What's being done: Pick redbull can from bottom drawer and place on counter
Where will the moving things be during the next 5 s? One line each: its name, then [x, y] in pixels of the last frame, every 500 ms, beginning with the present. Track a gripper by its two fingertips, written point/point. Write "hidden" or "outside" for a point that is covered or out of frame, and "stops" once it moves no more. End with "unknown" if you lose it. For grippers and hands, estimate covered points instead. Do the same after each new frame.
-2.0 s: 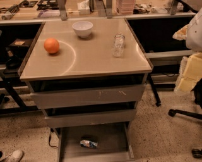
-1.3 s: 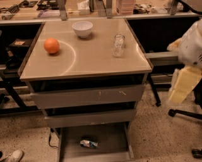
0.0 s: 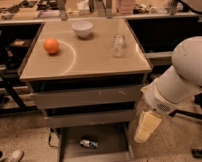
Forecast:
robot gripper: [139, 141]/[141, 90] [122, 151]/[127, 112] [105, 161]/[112, 134] [104, 161]/[112, 137] [100, 161]/[109, 147] [98, 161]/[107, 154] [97, 161]/[107, 154] [96, 161]/[106, 152] [95, 161]/[105, 148] [93, 161]/[104, 146] [90, 161]/[101, 144]

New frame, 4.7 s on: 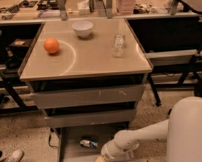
robot gripper: [93, 161]/[104, 146] [89, 161]/[100, 143] [88, 161]/[98, 141] [87, 161]/[98, 140] [87, 161]/[98, 139] [86, 159]/[97, 138] [86, 158]/[96, 137] [85, 157]/[96, 136] [85, 156]/[96, 136] [84, 155]/[95, 135] [84, 156]/[94, 136]

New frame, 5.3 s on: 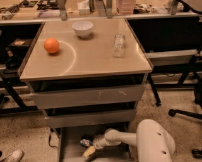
silver and blue Red Bull can: [88, 144] [87, 145] [86, 147] [85, 148] [85, 148] [86, 148] [88, 148] [90, 148] [91, 148] [92, 147] [93, 143]
robot gripper: [83, 156]/[94, 136] [84, 153]/[92, 139] [85, 150]/[89, 142] [85, 150]/[88, 143] [85, 149]/[88, 142] [85, 149]/[89, 142] [87, 149]/[91, 142] [89, 149]/[93, 142] [90, 149]/[94, 142] [91, 148]/[96, 141] [92, 145]/[96, 138]

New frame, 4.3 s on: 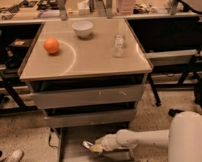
silver and blue Red Bull can: [92, 148] [93, 145] [93, 141] [94, 139] [93, 136] [93, 131] [95, 128] [95, 126] [94, 120] [92, 114] [91, 109]
robot gripper: [91, 149]/[95, 142] [91, 146]/[96, 139] [92, 143]/[97, 136] [92, 141]/[98, 134] [91, 137]/[97, 131] [91, 132]/[97, 126] [93, 130]/[99, 123] [93, 127]/[99, 121] [92, 121]/[98, 114] [90, 116]/[98, 108] [89, 111]/[97, 102]

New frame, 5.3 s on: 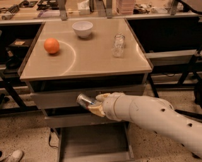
silver and blue Red Bull can: [90, 105] [90, 94] [89, 83] [88, 75] [88, 69] [89, 64] [86, 60] [82, 56] [80, 56] [78, 56] [77, 56]
robot gripper: [88, 107]/[96, 97] [87, 97]/[96, 87] [86, 87]/[96, 76] [85, 79]/[94, 68] [85, 72]/[94, 62] [86, 66]/[94, 57] [83, 61]/[91, 53] [78, 56]/[86, 50] [76, 56]/[83, 49] [74, 56]/[81, 49] [73, 56]/[80, 49]

